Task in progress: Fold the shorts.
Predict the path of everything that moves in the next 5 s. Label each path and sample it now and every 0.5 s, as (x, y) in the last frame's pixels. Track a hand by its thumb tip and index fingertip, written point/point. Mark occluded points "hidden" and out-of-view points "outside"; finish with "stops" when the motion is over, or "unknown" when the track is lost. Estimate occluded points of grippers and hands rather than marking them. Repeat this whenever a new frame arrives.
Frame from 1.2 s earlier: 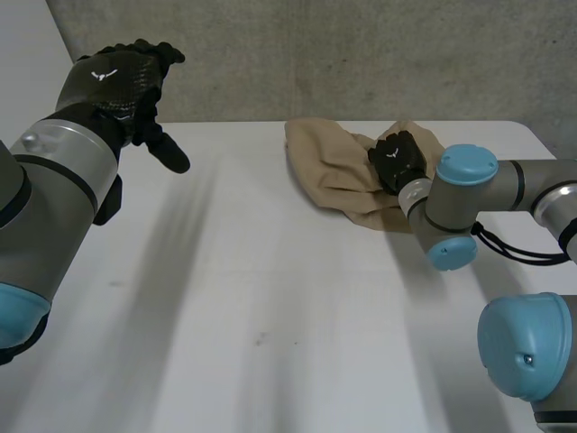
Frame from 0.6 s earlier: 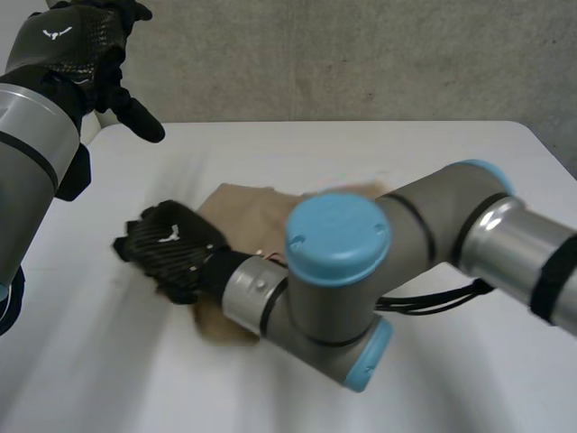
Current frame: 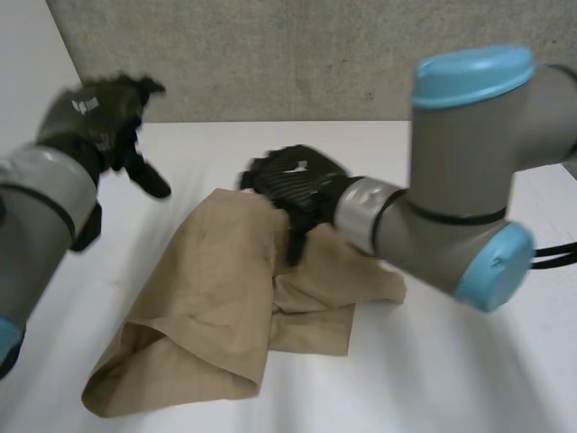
khaki shorts: (230, 302) (212, 300) (194, 298) (176, 296) (175, 294) (174, 293) (178, 284) (185, 275) (185, 270) (221, 272) (266, 275)
left black-gloved robot hand: (164, 192)/(162, 89) (162, 185)/(159, 96) (160, 178)/(156, 102) (158, 171)/(153, 108) (140, 237)/(139, 168) (123, 303)/(125, 227) (125, 354)/(138, 283) (133, 338)/(137, 290) (137, 312)/(139, 271) (172, 283)/(183, 238) (215, 254)/(236, 203)
right black-gloved robot hand: (292, 262)/(243, 183) (267, 293)/(216, 212) (242, 324)/(189, 241) (216, 355)/(162, 271) (229, 370)/(183, 300) (241, 385)/(203, 330) (265, 317)/(236, 269) (292, 285)/(265, 237) (282, 311)/(256, 247) (319, 275)/(285, 215) (371, 221)/(326, 171)

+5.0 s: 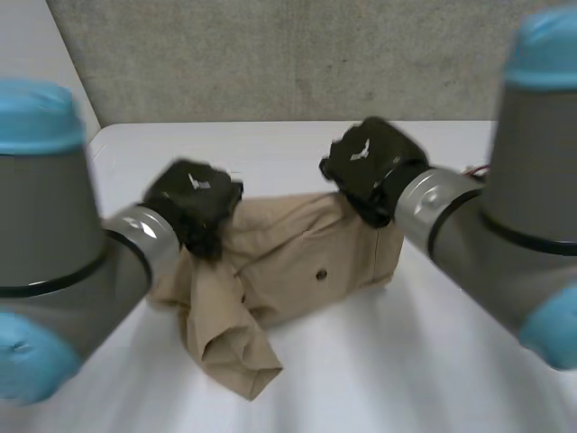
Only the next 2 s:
khaki shorts: (266, 275) (270, 255) (275, 223) (273, 232) (273, 232)
left black-gloved robot hand: (215, 254)/(236, 203) (216, 258)/(240, 213) (224, 258)/(248, 209) (187, 321)/(201, 256) (183, 335)/(182, 278)
right black-gloved robot hand: (371, 221)/(326, 171) (369, 239)/(332, 193) (380, 248)/(348, 200) (383, 283)/(356, 236) (383, 284)/(359, 237)

